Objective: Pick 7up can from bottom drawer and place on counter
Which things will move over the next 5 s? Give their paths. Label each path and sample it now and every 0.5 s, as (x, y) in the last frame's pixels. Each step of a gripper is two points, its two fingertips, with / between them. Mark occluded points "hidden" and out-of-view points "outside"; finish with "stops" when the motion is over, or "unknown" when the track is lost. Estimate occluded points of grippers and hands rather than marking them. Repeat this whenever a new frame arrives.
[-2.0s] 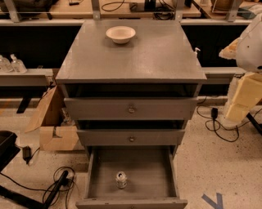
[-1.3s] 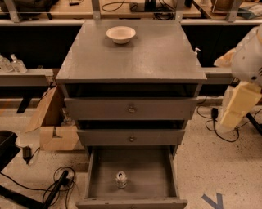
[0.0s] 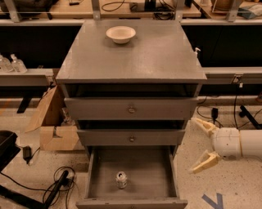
robot gripper: (192, 119)/(191, 171) (189, 119)/(186, 171) (177, 125)/(171, 171) (169, 131)/(160, 171) (165, 136)/(154, 171) (158, 140)/(148, 173) (147, 148)/(138, 180) (139, 155)/(132, 185) (134, 158)/(129, 188) (129, 161)/(125, 192) (131, 156)/(124, 188)

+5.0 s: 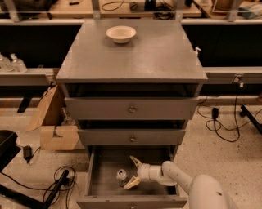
7up can: (122, 178) (122, 178) (122, 178) (121, 178) (121, 177) (125, 176) (134, 173) (152, 161) (170, 150) (172, 146) (183, 124)
robot gripper: (131, 156)/(124, 188) (127, 158)/(121, 189) (123, 160)/(118, 187) (120, 163)/(117, 184) (117, 167)/(115, 180) (120, 166)/(119, 180) (129, 162)/(129, 177) (148, 149)/(147, 165) (167, 135)/(165, 152) (169, 130)/(166, 147) (180, 107)/(176, 125)

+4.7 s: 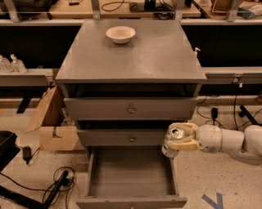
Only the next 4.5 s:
7up can: (173, 142) (188, 115) (190, 83) (185, 49) (181, 36) (176, 33) (174, 41) (174, 49) stops
robot gripper: (170, 127)/(167, 144) (185, 97)/(180, 115) (186, 64)/(181, 81) (180, 30)/(176, 44) (176, 18)/(172, 30) (172, 18)/(168, 28) (172, 27)/(167, 35) (172, 35)/(167, 43) (172, 35)/(166, 44) (172, 34)/(165, 45)

